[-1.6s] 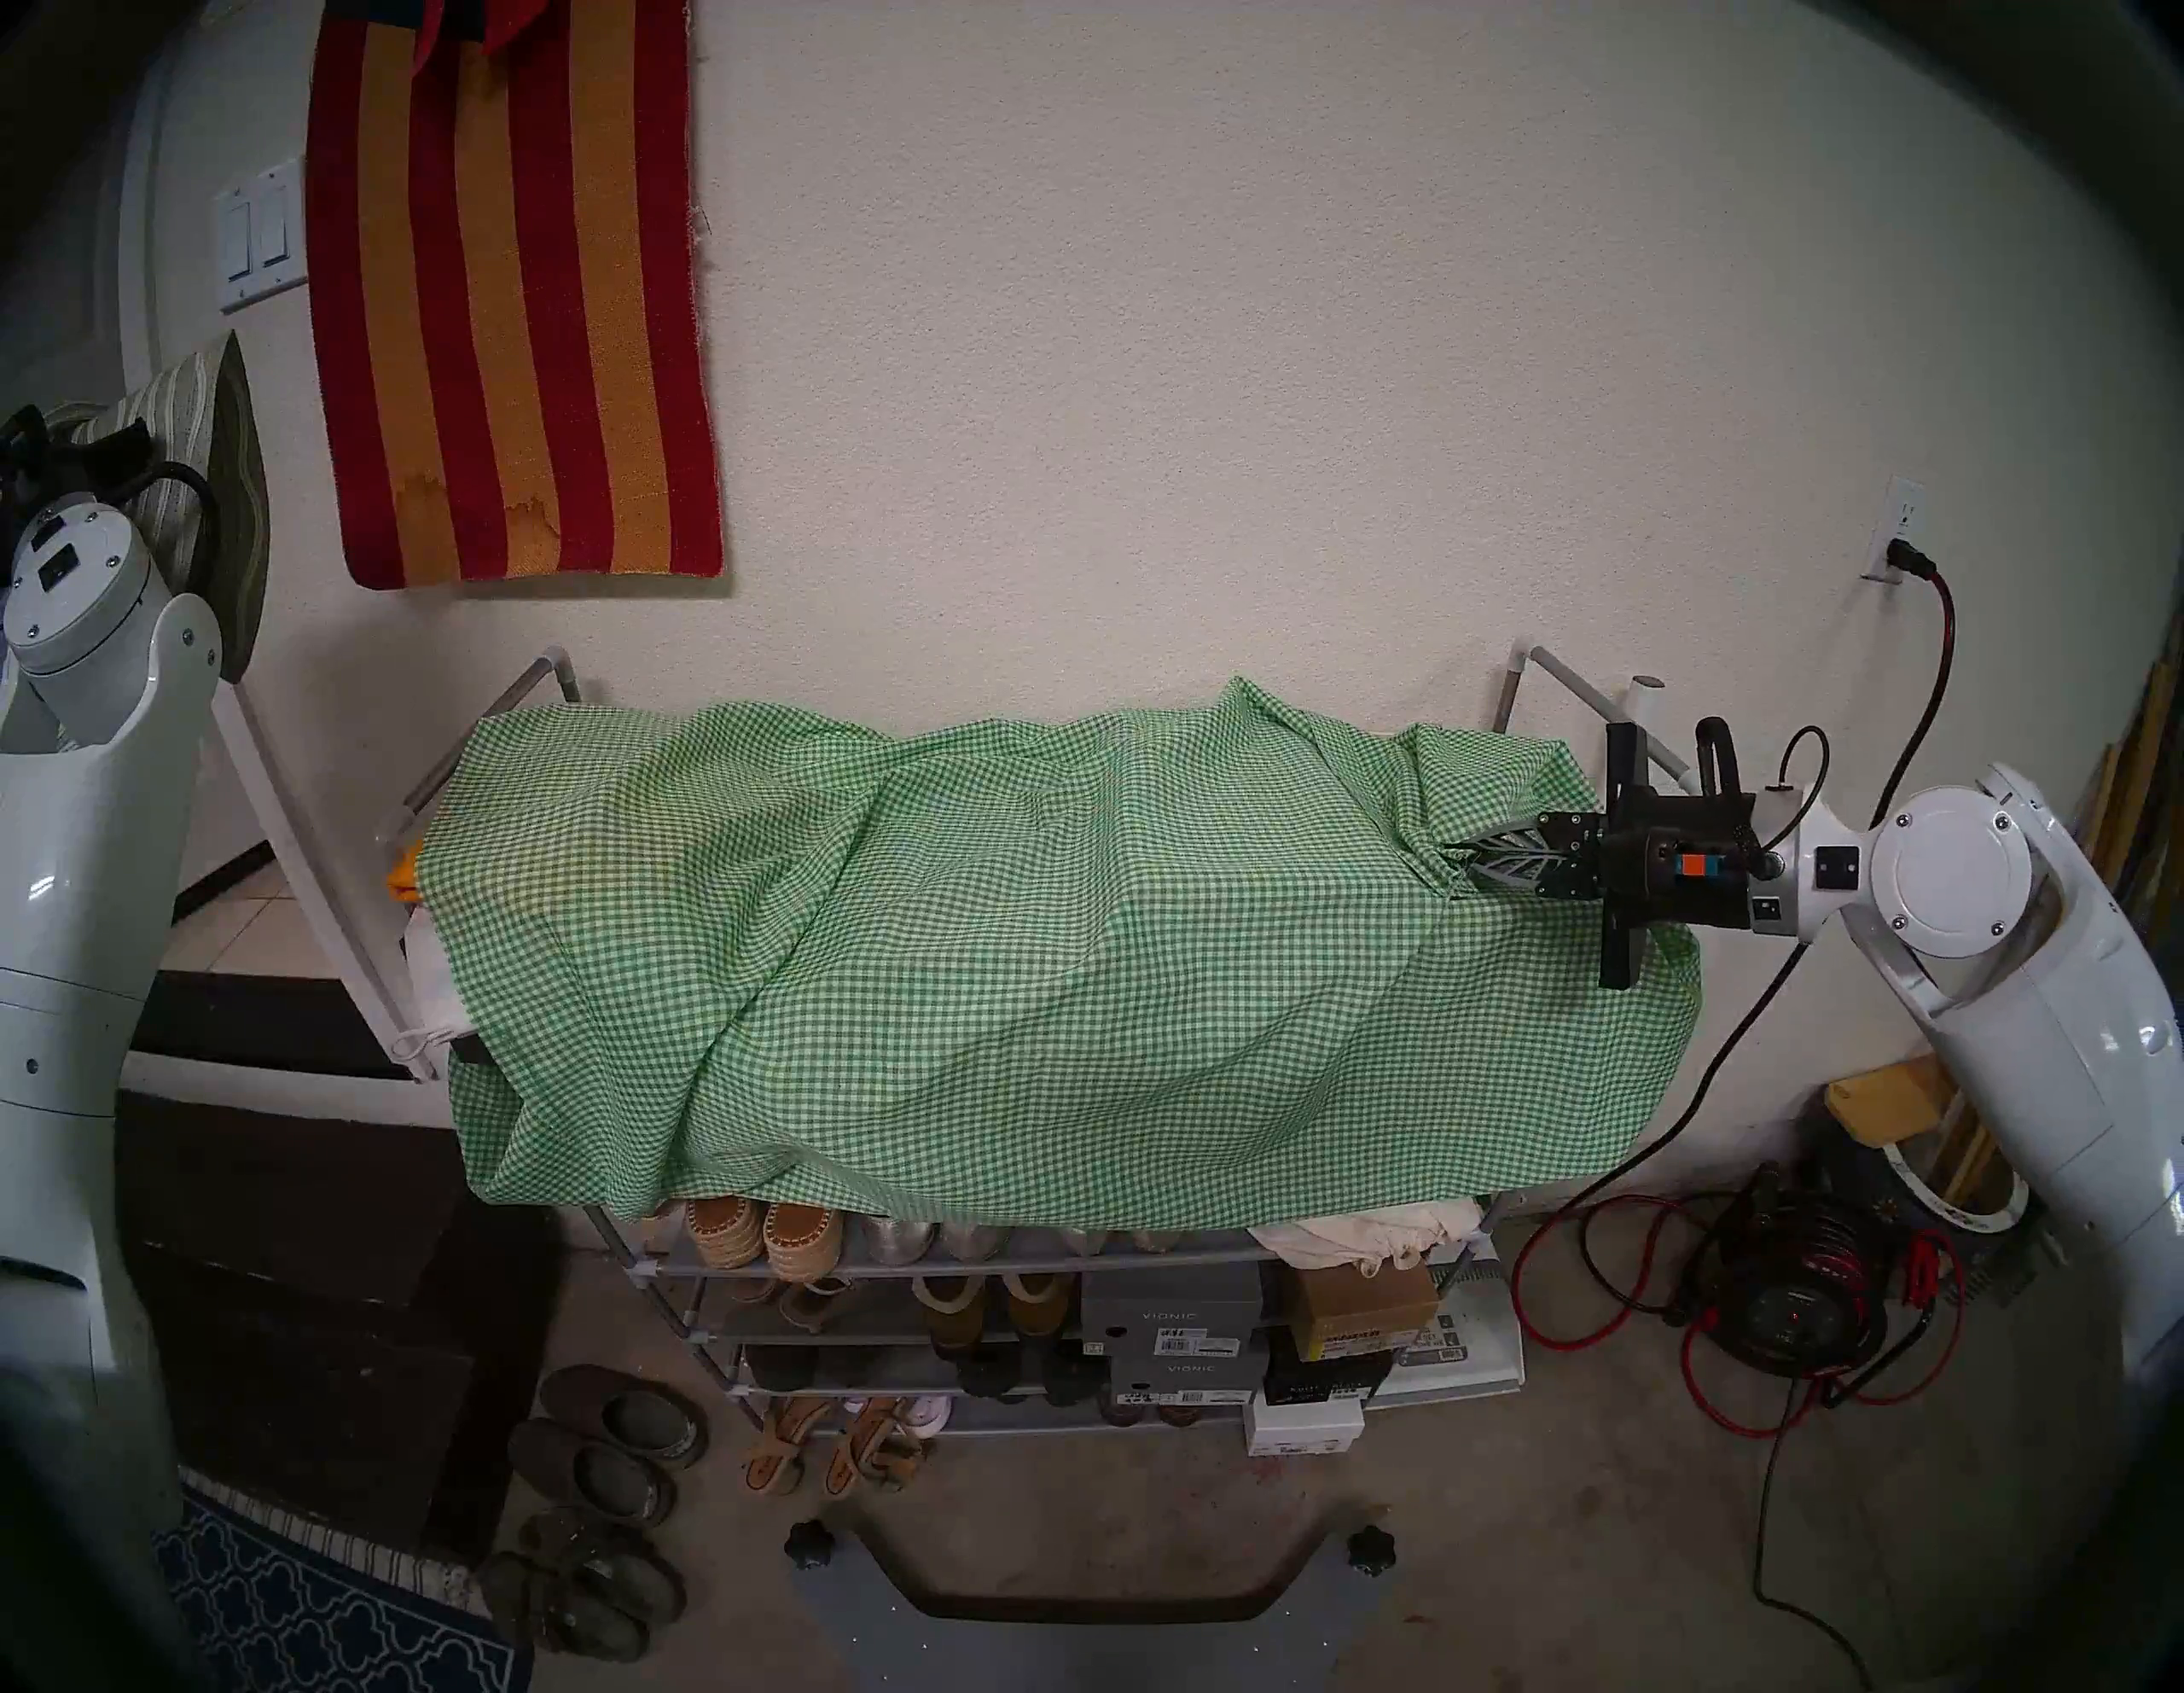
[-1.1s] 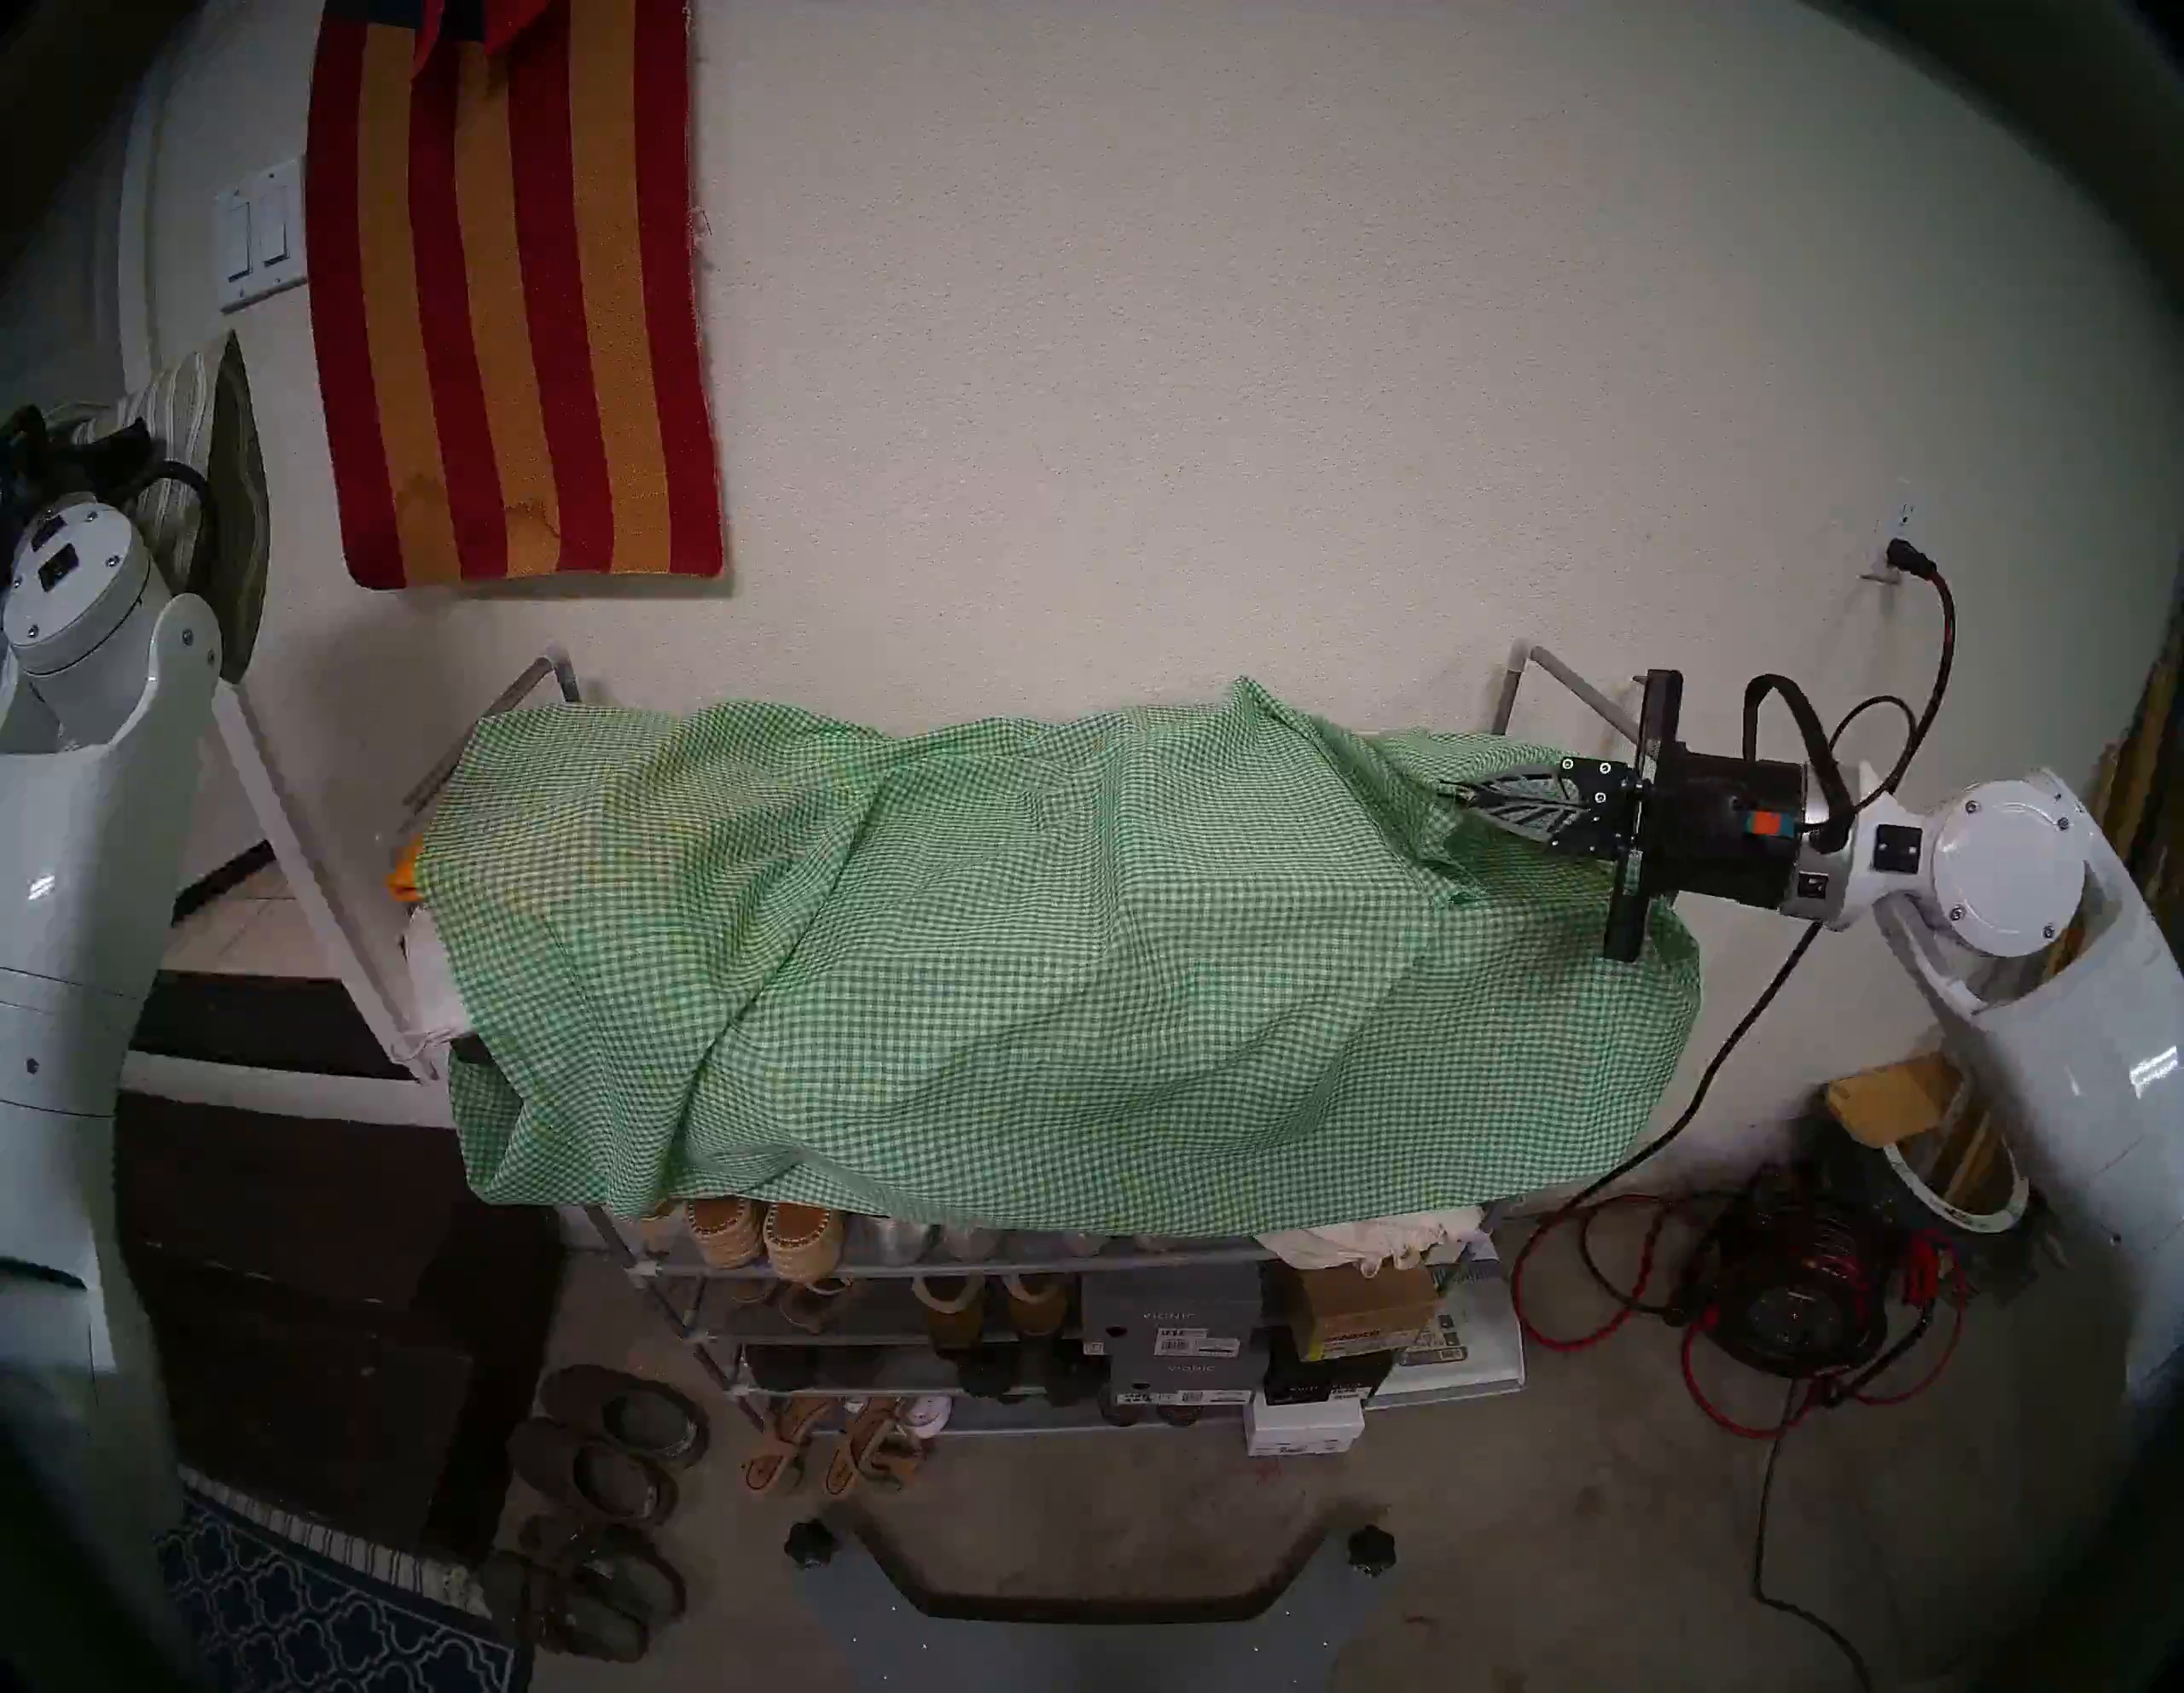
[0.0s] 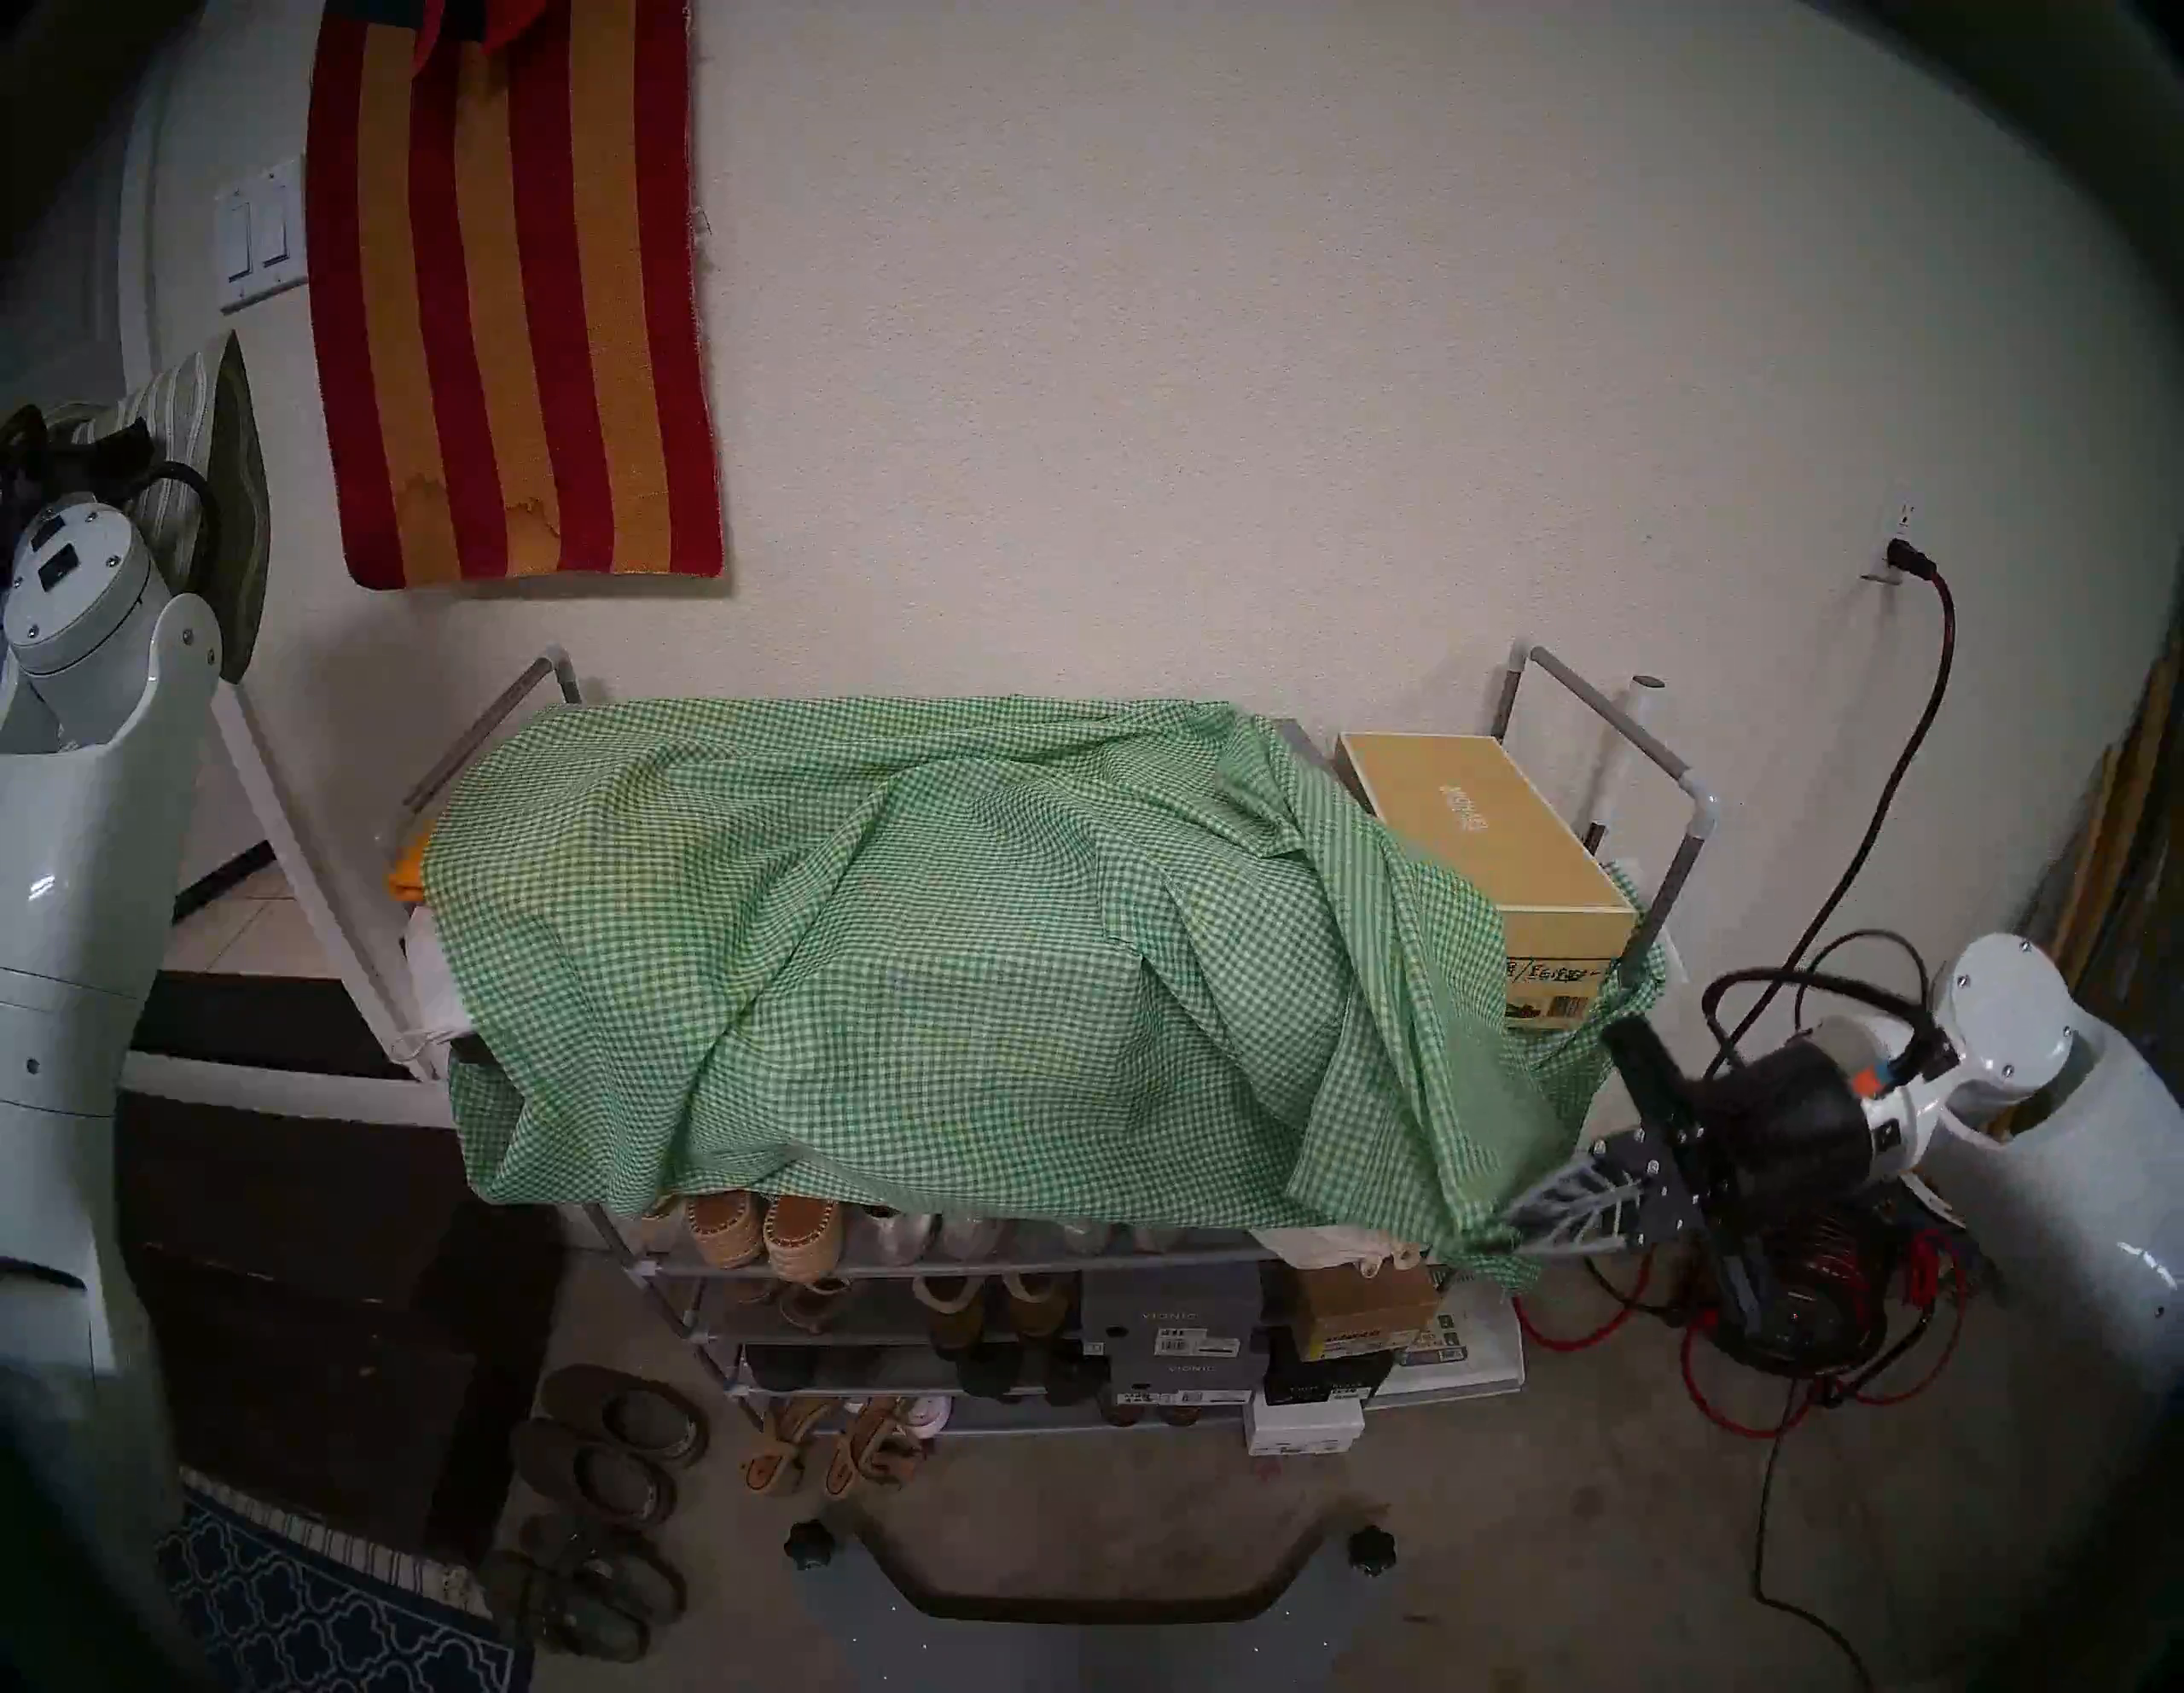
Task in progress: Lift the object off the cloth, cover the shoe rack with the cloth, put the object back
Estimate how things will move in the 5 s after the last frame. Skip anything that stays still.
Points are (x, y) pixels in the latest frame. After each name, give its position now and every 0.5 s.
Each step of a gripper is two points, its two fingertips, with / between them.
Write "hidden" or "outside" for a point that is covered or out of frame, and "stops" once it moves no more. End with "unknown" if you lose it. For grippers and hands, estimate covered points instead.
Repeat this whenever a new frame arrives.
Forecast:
green checkered cloth: (1017, 976) (1021, 1025) (1031, 1077) (1047, 1125) (1064, 1169) (1092, 1229) (1083, 1249) (1073, 1269) stops
robot's right gripper: (1482, 1252)/(1484, 1258) (1460, 1542)/(1463, 1546) (1455, 1636)/(1456, 1640) (1484, 1664)/(1486, 1667) (1547, 1653)/(1549, 1655) (1631, 1636)/(1632, 1638) (1605, 1602)/(1606, 1605) (1390, 1479)/(1399, 1538) (1309, 1338)/(1309, 1433) (1297, 1225)/(1275, 1324) (1293, 1288)/(1267, 1398)

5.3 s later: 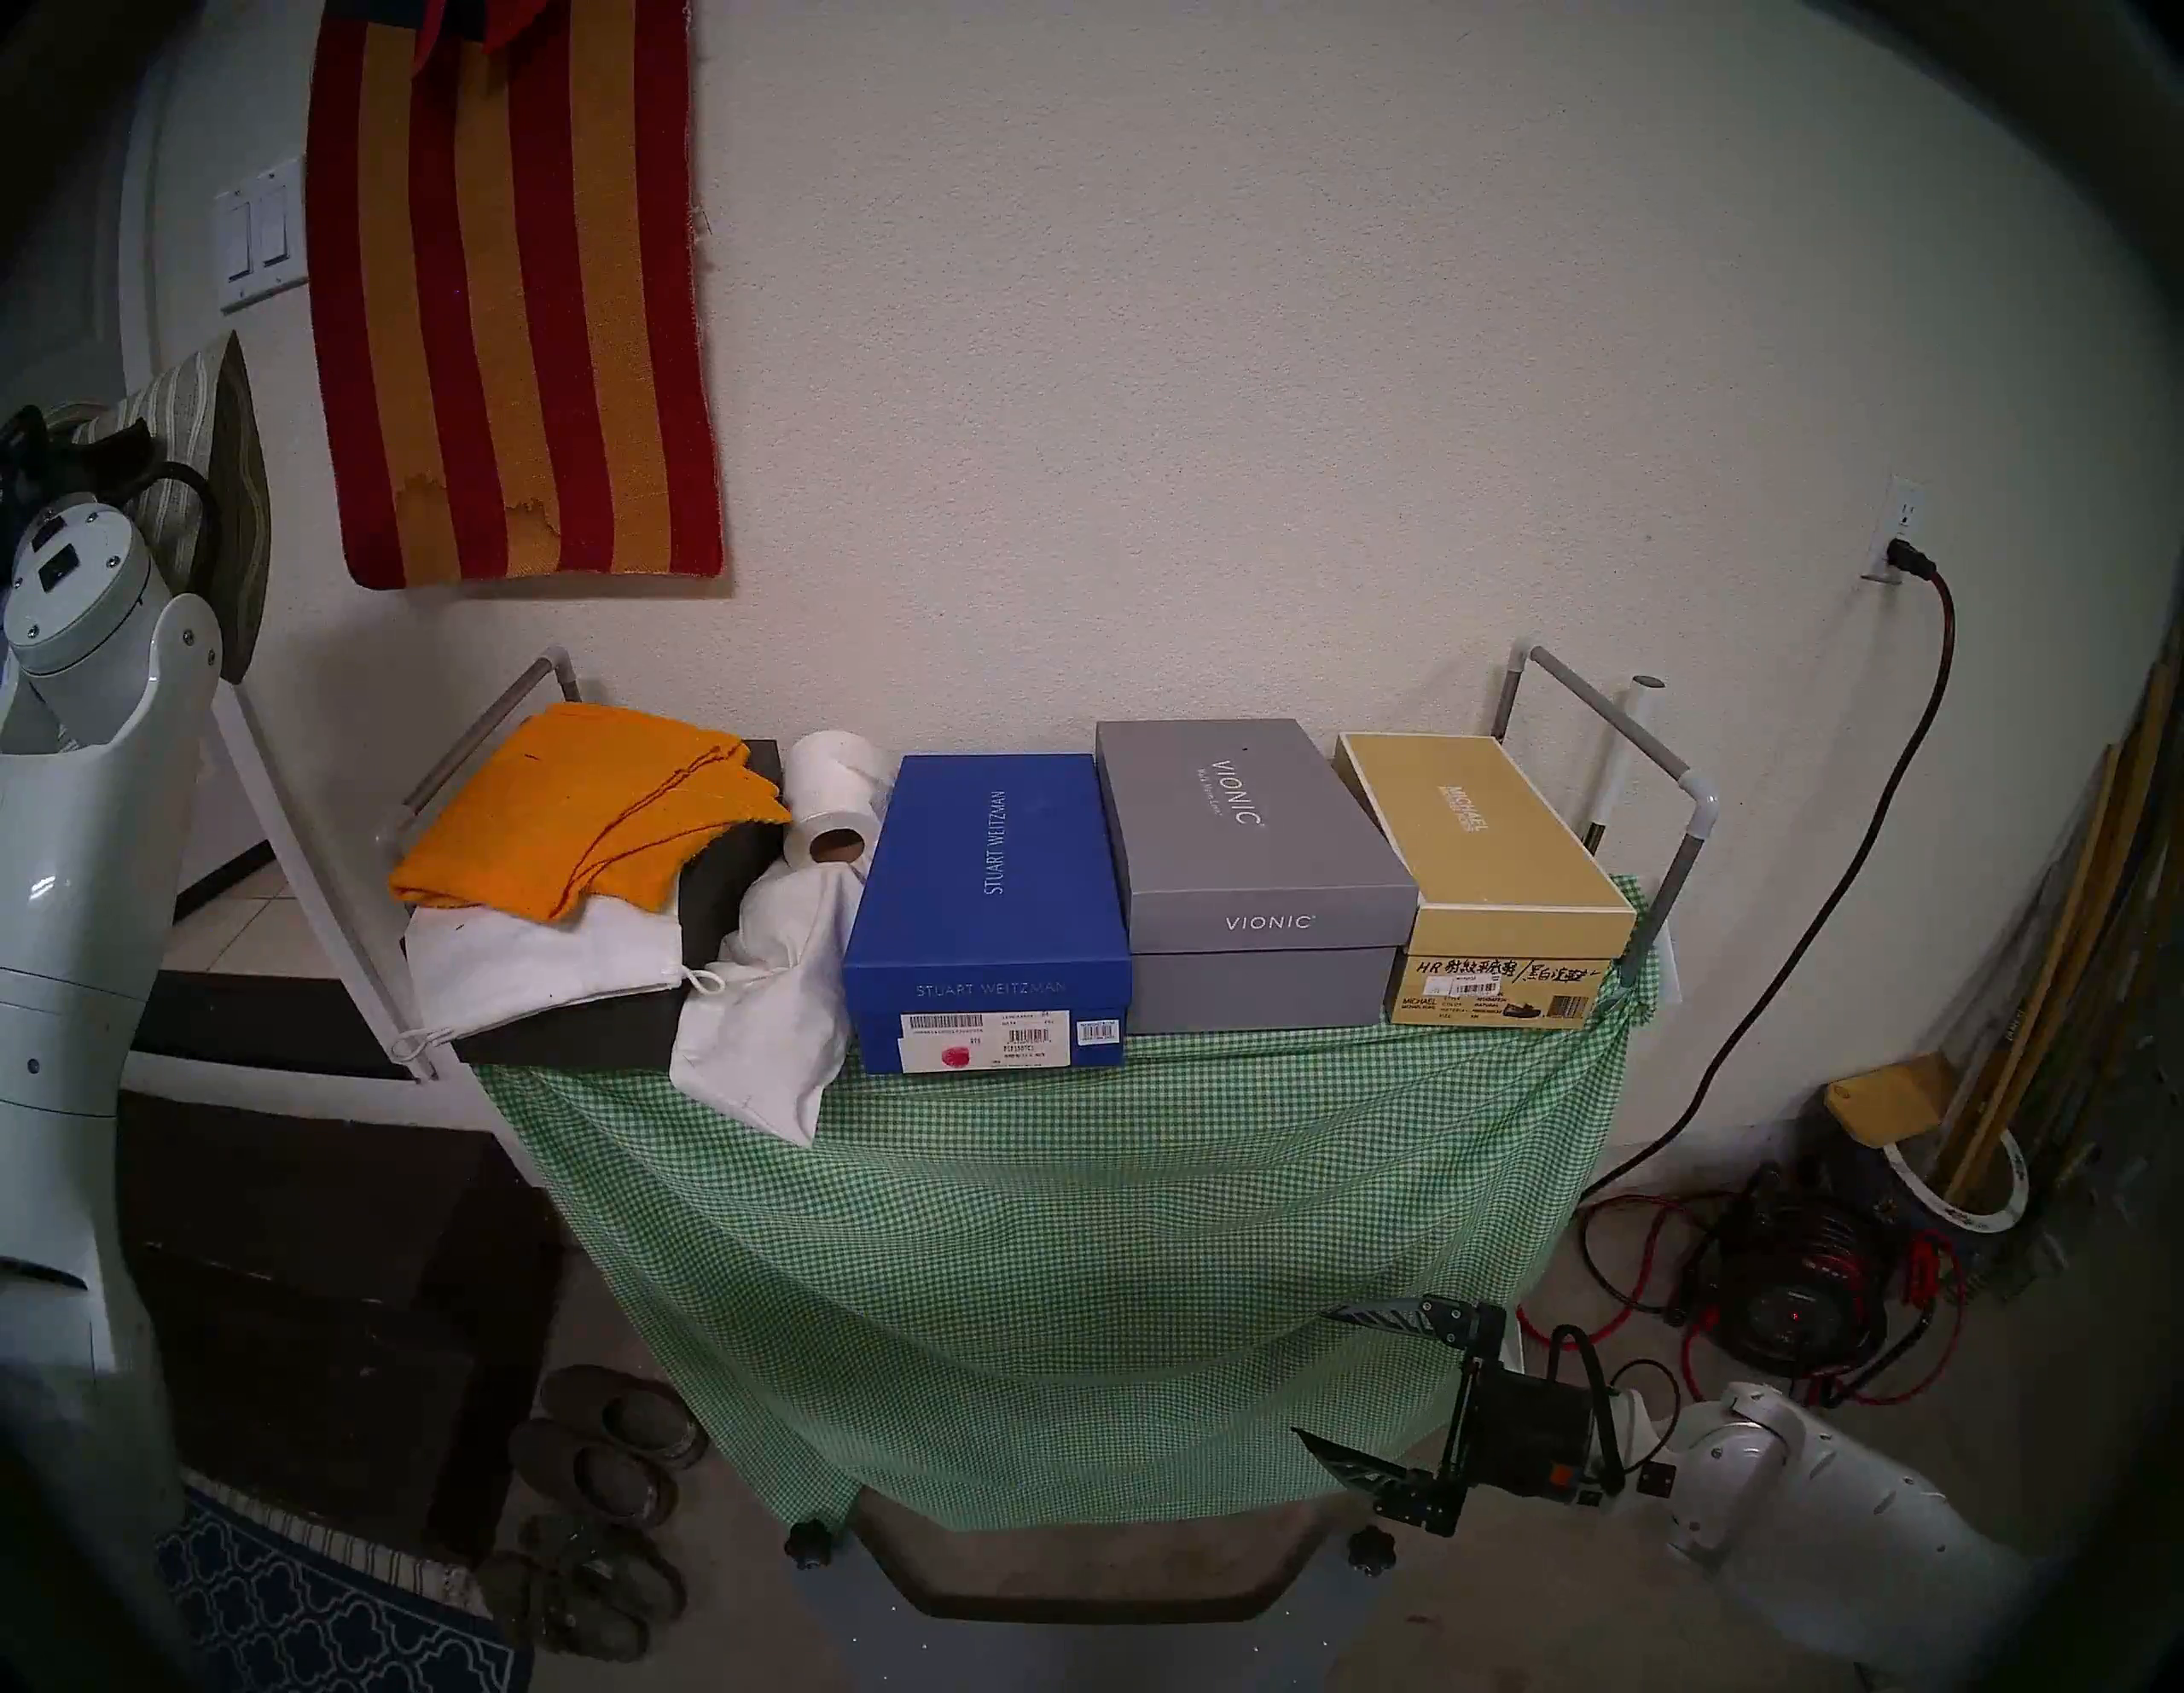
striped sun hat: (147, 512) (181, 481) (287, 432) (394, 382) (503, 363) (600, 397) (716, 446) (832, 494) (889, 535) (928, 570) (956, 623)
robot's left gripper: outside outside outside outside (410, 207)/(416, 202) (471, 225)/(479, 224) (637, 249)/(647, 249) (747, 318)/(757, 319) (821, 366)/(830, 368) (870, 407)/(878, 409) (870, 473)/(878, 475)
robot's right gripper: (1335, 1309)/(1308, 1423) (1382, 1324)/(1353, 1448) (1413, 1346)/(1378, 1480) (1445, 1343)/(1403, 1481) (1455, 1352)/(1413, 1488) (1471, 1372)/(1427, 1508) (1506, 1381)/(1458, 1513) (1546, 1372)/(1492, 1505) (1580, 1383)/(1523, 1514) (1611, 1388)/(1551, 1518) (1623, 1384)/(1559, 1514)

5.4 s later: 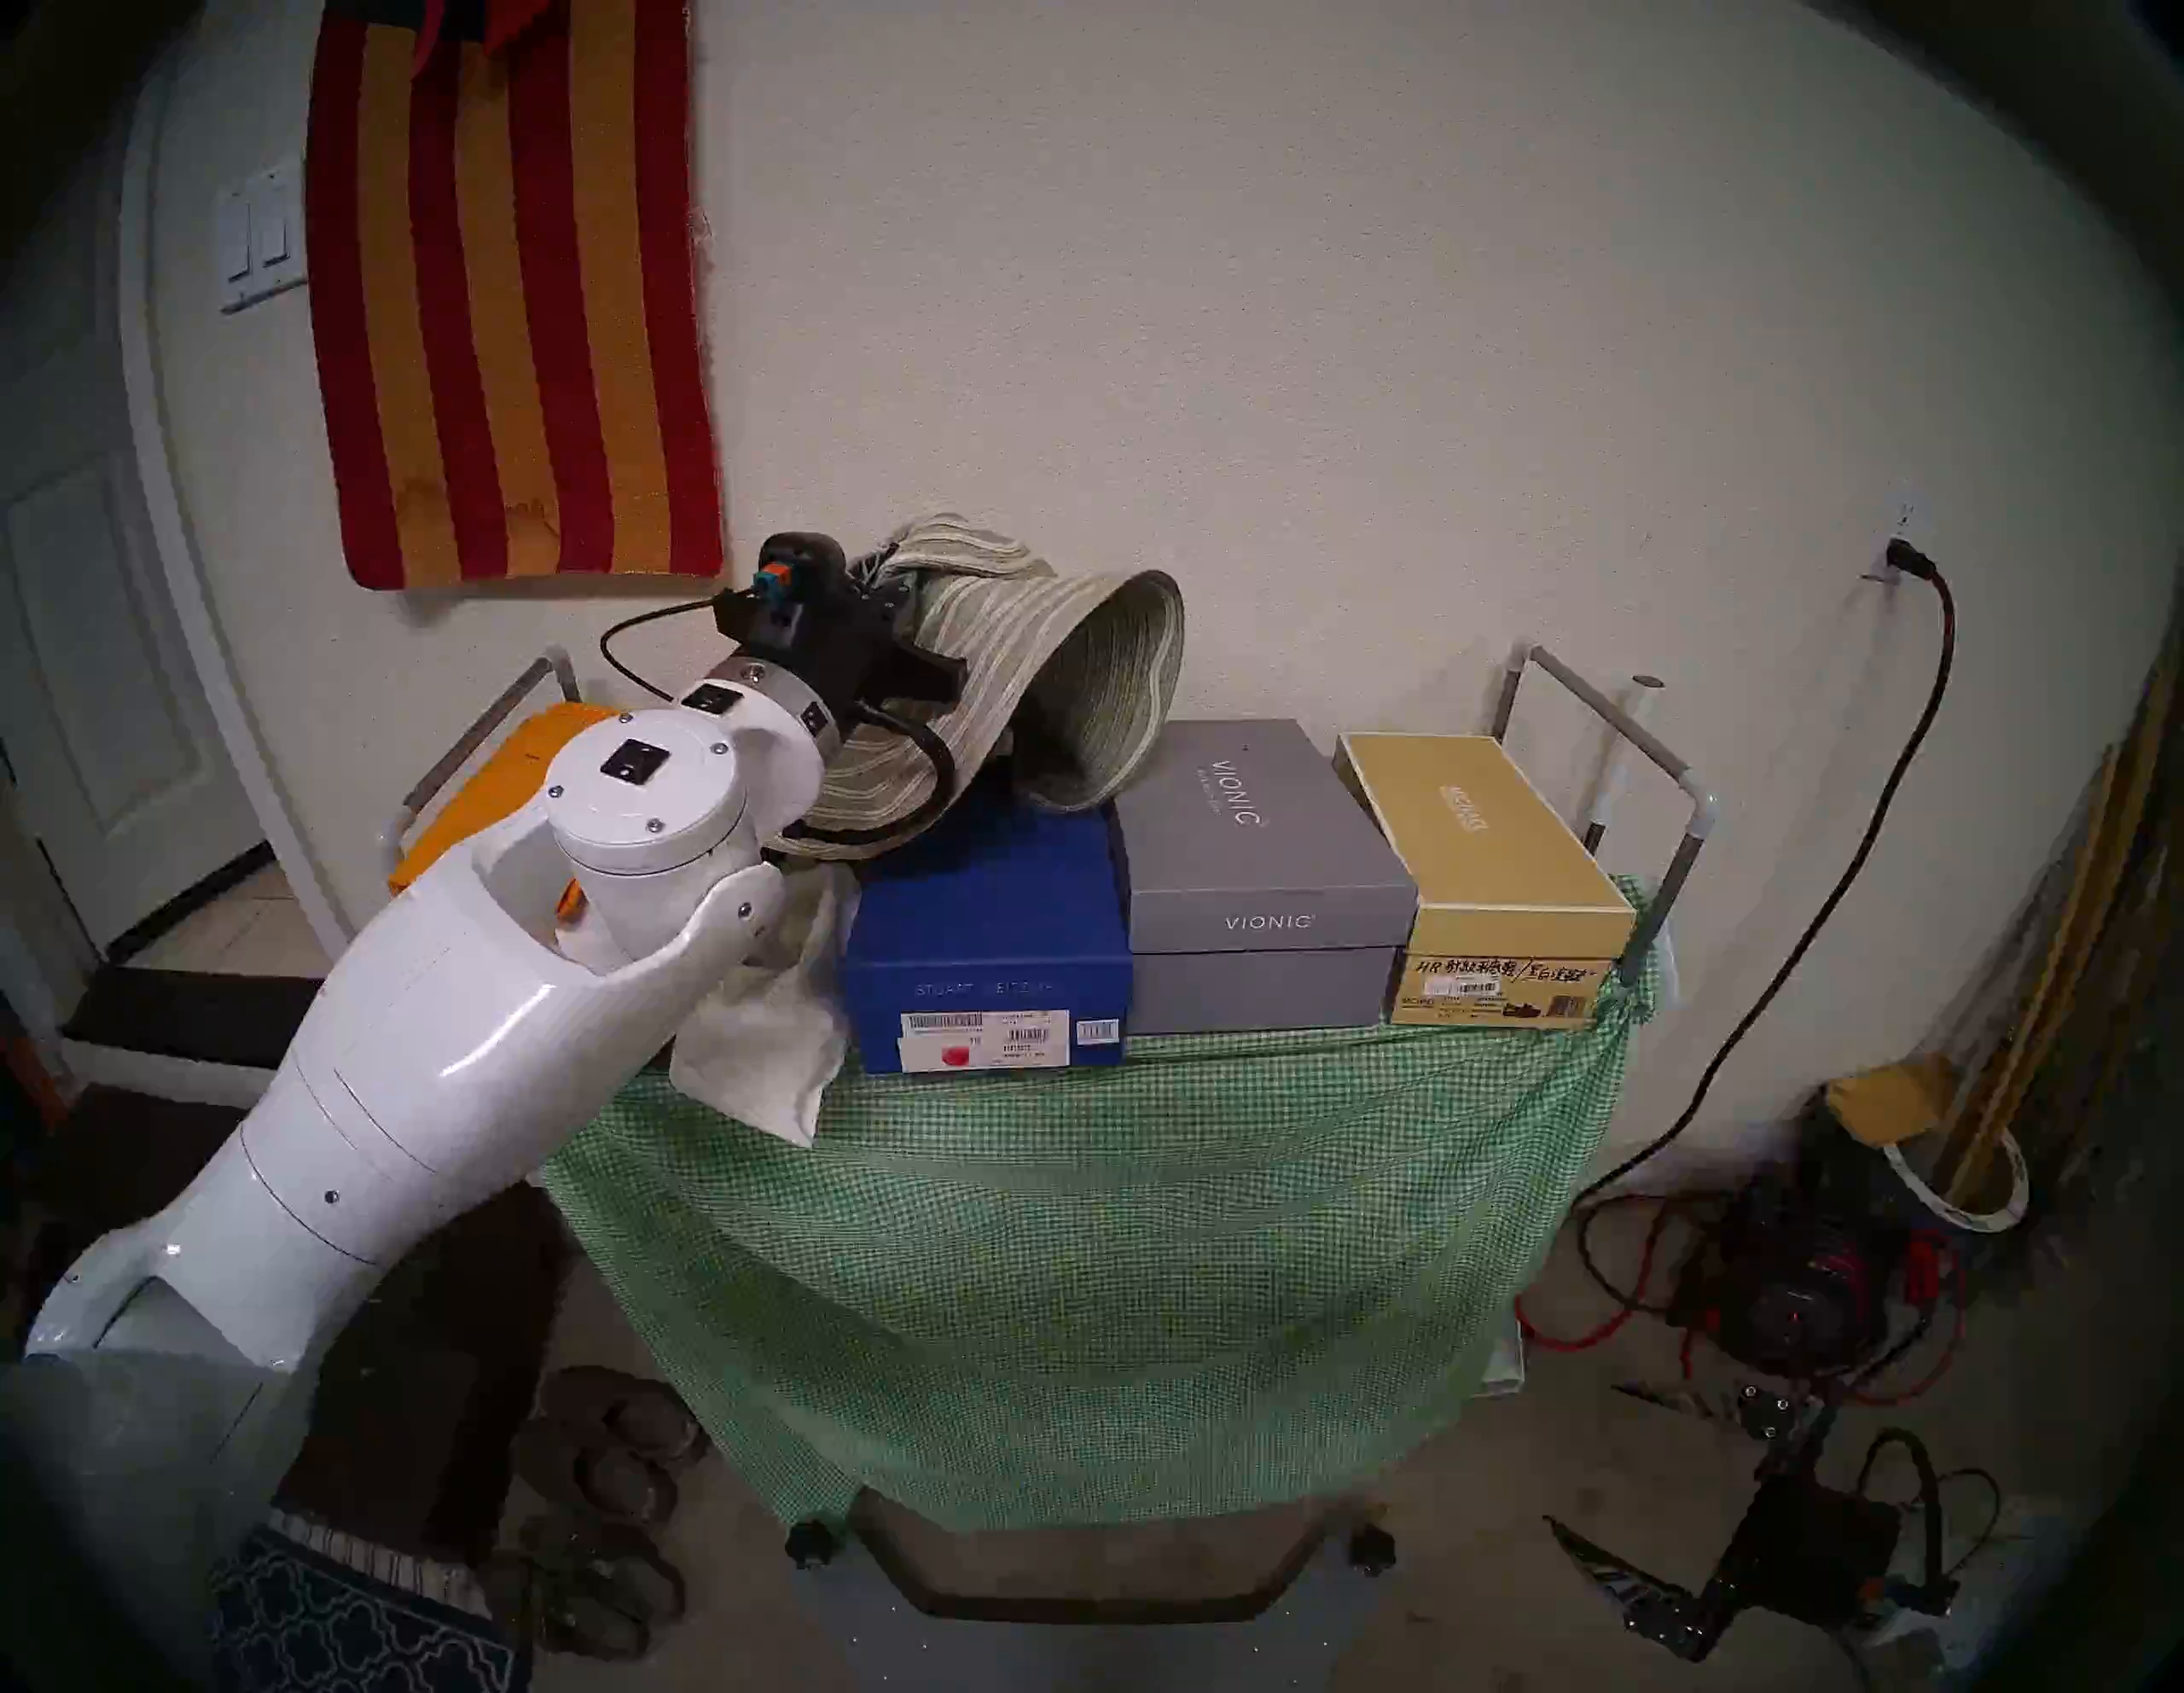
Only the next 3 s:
striped sun hat: (979, 676) (986, 731) (938, 739) (899, 777) (878, 791) (883, 792) (898, 803)
robot's left gripper: (910, 558)/(922, 561) (856, 591)/(960, 638) (780, 588)/(877, 641) (734, 699)/(824, 748) (636, 734)/(730, 768) (561, 614)/(662, 632) (386, 416)/(501, 416)

